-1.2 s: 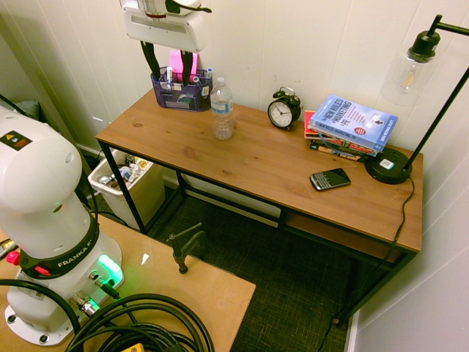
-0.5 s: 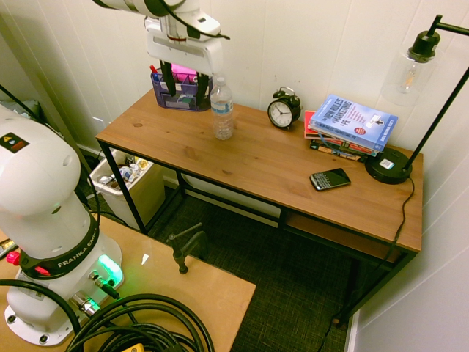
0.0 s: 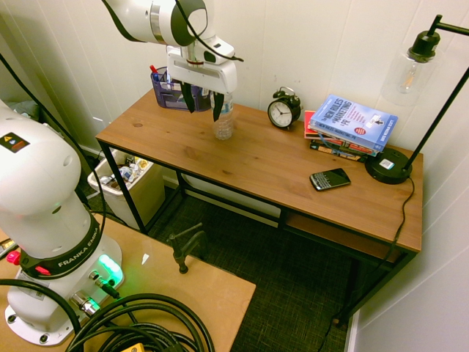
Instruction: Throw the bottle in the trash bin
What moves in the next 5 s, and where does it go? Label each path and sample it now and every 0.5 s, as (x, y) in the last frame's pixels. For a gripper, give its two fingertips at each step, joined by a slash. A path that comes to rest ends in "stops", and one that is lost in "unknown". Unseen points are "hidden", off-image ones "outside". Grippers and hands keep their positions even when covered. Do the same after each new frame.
clear plastic water bottle: (222, 109) (222, 109) (222, 109) (222, 108) (223, 105) (217, 91) (178, 64) (138, 46) (101, 57) (82, 78) (84, 85)
robot gripper: (192, 112)/(215, 121) (199, 109)/(221, 117) (207, 106)/(227, 113) (211, 103)/(229, 110) (212, 100)/(228, 107) (206, 85)/(221, 92) (168, 56)/(184, 62) (128, 41)/(144, 45) (92, 53)/(107, 58) (75, 74)/(89, 79) (77, 81)/(91, 87)

